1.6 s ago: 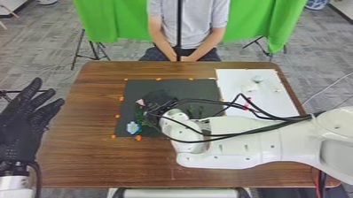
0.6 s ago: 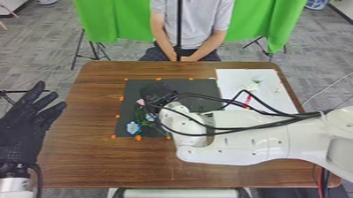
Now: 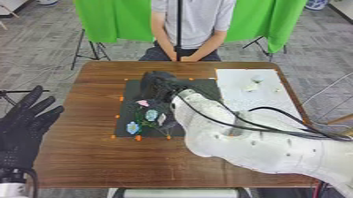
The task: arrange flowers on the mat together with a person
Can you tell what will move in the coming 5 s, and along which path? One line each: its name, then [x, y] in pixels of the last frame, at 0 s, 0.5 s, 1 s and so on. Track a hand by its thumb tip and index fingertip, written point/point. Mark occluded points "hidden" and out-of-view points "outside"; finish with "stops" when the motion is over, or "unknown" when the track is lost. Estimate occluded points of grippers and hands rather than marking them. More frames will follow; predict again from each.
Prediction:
large white carnation: [250, 87] hidden hidden hidden hidden hidden [170, 109] stops
left black-gloved robot hand: [46, 133]/[63, 108] [47, 135]/[65, 110] [48, 137]/[67, 112] [49, 137]/[68, 112] stops
right black-gloved robot hand: [154, 101]/[141, 95] [189, 103]/[175, 95] [224, 106]/[208, 95] [239, 109]/[223, 98] [240, 112]/[223, 101] [240, 111]/[223, 100] [239, 111]/[222, 100] [240, 110]/[224, 100] [250, 107]/[235, 98] [264, 99]/[252, 91] [270, 91]/[257, 80]
human hand (person's right) on the left: [181, 57]/[183, 62] [181, 57]/[183, 62] [181, 57]/[183, 62] [207, 61]/[210, 62] [222, 70]/[226, 69] [194, 85]/[195, 85] [167, 100]/[164, 102] [186, 70]/[183, 73] [189, 55]/[189, 59] [181, 58]/[183, 62] [181, 58]/[183, 62]

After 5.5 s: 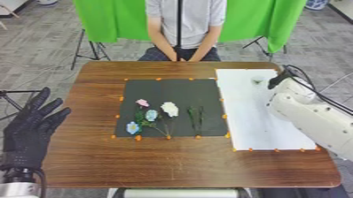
small white daisy: hidden hidden hidden hidden hidden hidden [201, 99] [192, 106] stops
left black-gloved robot hand: [51, 135]/[70, 110] [52, 133]/[72, 108] [53, 132]/[73, 107] [53, 131]/[73, 105] [52, 131]/[72, 105] [53, 131]/[73, 106] [54, 130]/[75, 105] [55, 129]/[75, 104] [56, 131]/[76, 105] [55, 135]/[75, 110] [54, 139]/[73, 114]
right black-gloved robot hand: [277, 91]/[269, 87] [277, 94]/[270, 96] [276, 93]/[268, 92] [275, 92]/[268, 90] [269, 90]/[263, 87] [241, 91]/[235, 87] [205, 100]/[199, 96] [195, 107]/[189, 103] [200, 107]/[191, 101] [215, 111]/[203, 104] [230, 116]/[215, 108]

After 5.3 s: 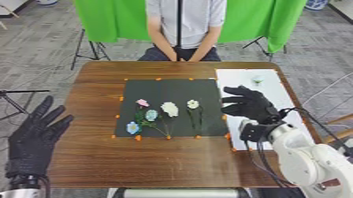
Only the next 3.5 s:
light blue rose: [258, 80] [258, 80] [236, 91] [217, 105] [211, 112] stops
human hand (person's right) on the left: [181, 58]/[183, 62] [221, 63]/[224, 64] [233, 83]/[232, 85] [219, 96]/[215, 100] [214, 84]/[210, 87] [201, 46]/[202, 50] [181, 57]/[183, 62] [181, 58]/[183, 62]

